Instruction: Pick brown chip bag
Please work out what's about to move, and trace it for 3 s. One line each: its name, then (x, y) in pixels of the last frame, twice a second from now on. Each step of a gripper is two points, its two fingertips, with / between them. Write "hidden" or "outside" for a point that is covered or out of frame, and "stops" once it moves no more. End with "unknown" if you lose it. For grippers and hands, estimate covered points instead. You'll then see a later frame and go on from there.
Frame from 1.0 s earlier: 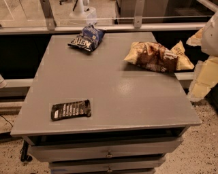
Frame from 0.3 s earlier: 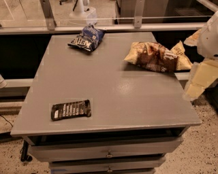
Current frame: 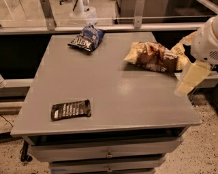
brown chip bag: (159, 57) (159, 57) (159, 57) (159, 57) (157, 56) (155, 55) (152, 53)
robot gripper: (178, 94)/(180, 41) (165, 84)/(175, 37) (153, 74)/(169, 33) (145, 70)/(161, 39) (143, 65)/(155, 43) (143, 60)/(150, 46) (142, 55)/(145, 49)

